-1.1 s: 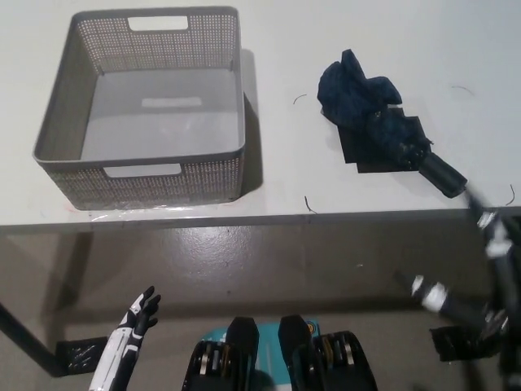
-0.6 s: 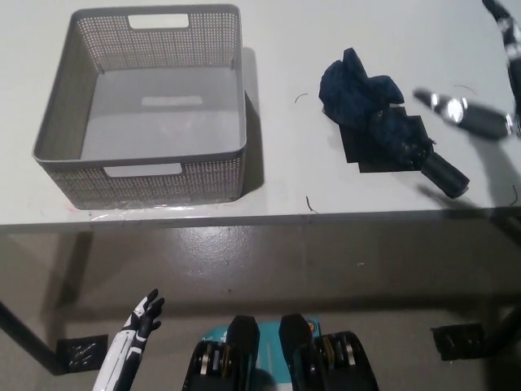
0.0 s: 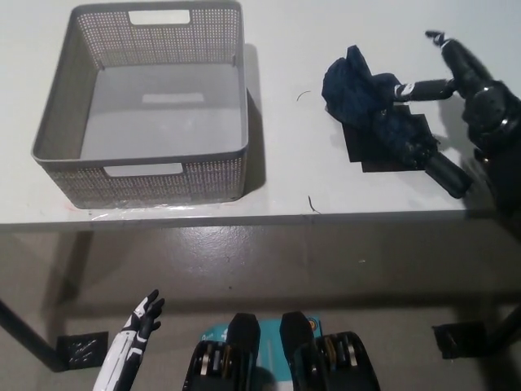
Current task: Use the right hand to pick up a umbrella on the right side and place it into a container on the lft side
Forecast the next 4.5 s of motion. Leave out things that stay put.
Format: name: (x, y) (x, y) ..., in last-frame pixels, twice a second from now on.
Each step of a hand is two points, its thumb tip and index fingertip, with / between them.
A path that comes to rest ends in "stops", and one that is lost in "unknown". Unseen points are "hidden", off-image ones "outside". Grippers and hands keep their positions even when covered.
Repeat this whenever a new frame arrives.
dark blue folded umbrella: (387, 126) (387, 126) (389, 129) (392, 119) (351, 73) (244, 9) (117, 32) (106, 73) (138, 113) (145, 121)
left robot hand: (160, 323)/(157, 290) (159, 320)/(156, 288) (159, 314)/(156, 281) (158, 315)/(155, 282) (157, 320)/(156, 287) (158, 322)/(157, 290) (162, 322)/(161, 290) (171, 310)/(170, 278) (177, 310)/(177, 278) (178, 314)/(178, 282)
right robot hand: (384, 95)/(427, 33) (344, 146)/(386, 108) (366, 151)/(389, 108) (373, 138)/(396, 100) (334, 85)/(363, 59) (231, 13)/(260, 0) (98, 50)/(120, 7) (102, 84)/(120, 28) (104, 35)/(150, 5) (205, 94)/(239, 28)

